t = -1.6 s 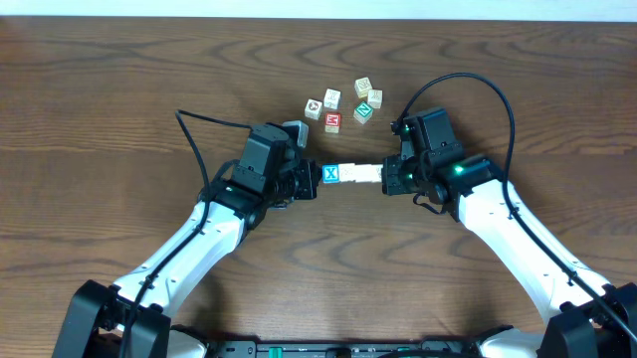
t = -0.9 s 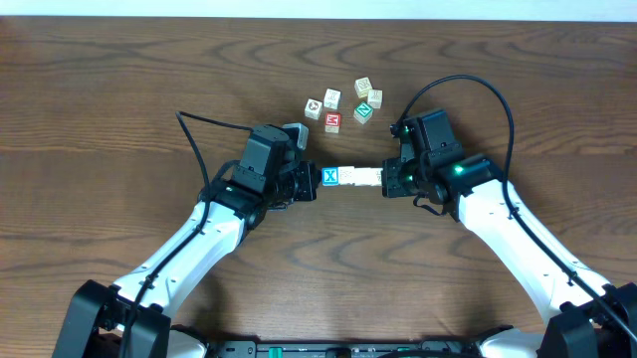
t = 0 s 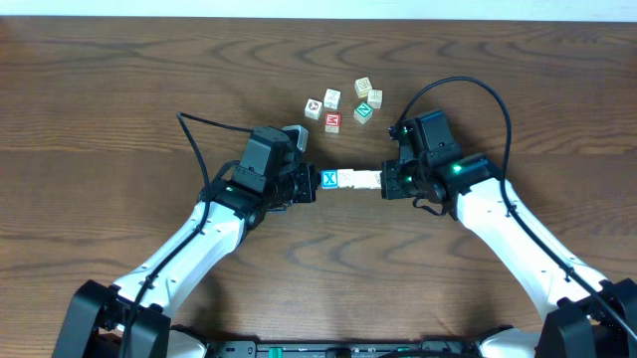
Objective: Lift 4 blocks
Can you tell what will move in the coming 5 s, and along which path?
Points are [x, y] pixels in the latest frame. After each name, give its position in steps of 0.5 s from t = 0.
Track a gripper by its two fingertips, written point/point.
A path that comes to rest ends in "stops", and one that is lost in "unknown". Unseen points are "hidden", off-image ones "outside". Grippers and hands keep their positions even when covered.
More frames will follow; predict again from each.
blue X letter block: [329, 179] [330, 182] [330, 184] [330, 188] [330, 192] [329, 196] [328, 198] stops
white block with green marking: [345, 178] [345, 180] [345, 183] [345, 185] [344, 189] [344, 193] [343, 195] stops
white wooden block: [361, 179] [361, 181] [361, 183] [361, 185] [360, 188] [359, 191] [359, 193] [359, 195] [359, 197] stops
white picture block: [377, 179] [377, 181] [377, 182] [377, 184] [375, 187] [374, 189] [373, 192] [374, 194] [374, 196] stops
robot's left gripper: [322, 176]/[323, 176] [321, 177]/[323, 177] [323, 181]/[325, 181] [324, 188]/[325, 188] [323, 189]/[325, 189] [322, 195]/[324, 195] stops
robot's right gripper: [385, 178]/[385, 178] [385, 178]/[385, 178] [386, 180]/[386, 180] [385, 179]/[385, 179] [384, 186]/[384, 186] [382, 187]/[382, 187] [382, 187]/[382, 187] [383, 191]/[383, 191] [381, 195]/[381, 195] stops

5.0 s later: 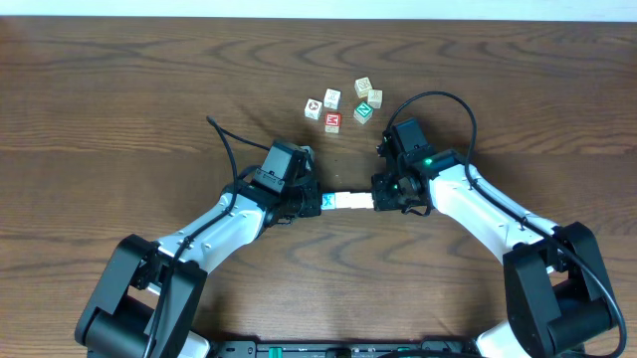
white block with green marking: [342, 200] [343, 202] [343, 203] [344, 204] [344, 203] [342, 204] [340, 209] stops
white wooden block: [358, 201] [359, 203] [359, 204] [359, 204] [359, 203] [357, 205] [355, 210] stops
white picture block: [373, 201] [374, 204] [374, 205] [374, 204] [373, 203] [372, 205] [370, 210] stops
robot's left gripper: [320, 198]/[322, 198] [321, 198]/[322, 198] [320, 199]/[321, 199] [320, 202]/[322, 202] [319, 200]/[321, 200] [319, 201]/[320, 201] [316, 208]/[317, 208] [313, 213]/[316, 213] [292, 194]/[293, 195] [200, 124]/[202, 124] [136, 128]/[177, 119]
robot's right gripper: [380, 198]/[380, 198] [381, 203]/[381, 203] [380, 203]/[380, 203] [381, 202]/[381, 202] [381, 199]/[381, 199] [381, 203]/[381, 203] [379, 211]/[380, 211] [390, 217]/[390, 217] [387, 181]/[387, 181] [414, 99]/[417, 99] [405, 78]/[455, 73]

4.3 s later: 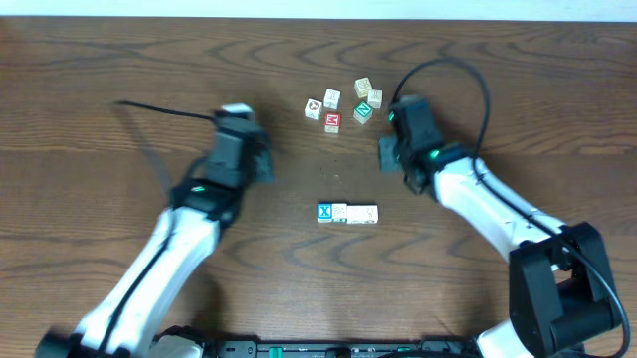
robot's left gripper: [243, 142]/[245, 141] [155, 124]/[170, 120] [130, 130]/[176, 120] [124, 131]/[171, 120] [133, 130]/[179, 120] [148, 119]/[194, 113] [145, 135]/[195, 137] [171, 187]/[215, 190] [177, 203]/[217, 202] stops
robot's right gripper: [398, 139]/[398, 139] [413, 81]/[443, 78] [405, 84]/[455, 79] [406, 94]/[455, 89] stops

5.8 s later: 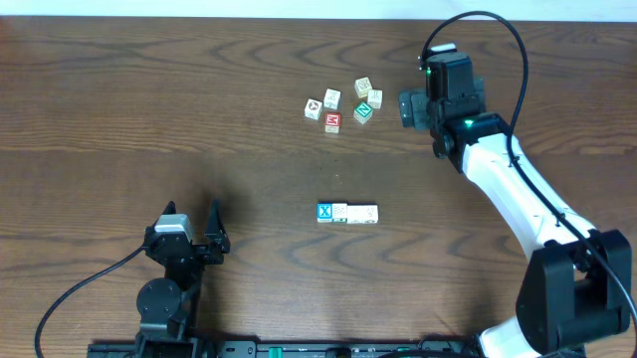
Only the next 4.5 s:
robot's right gripper: [414, 99]/[463, 90] [444, 68]/[509, 63] [477, 145]/[539, 151] [479, 189]/[535, 195] [482, 195]/[536, 204] [473, 200]/[526, 207] stops

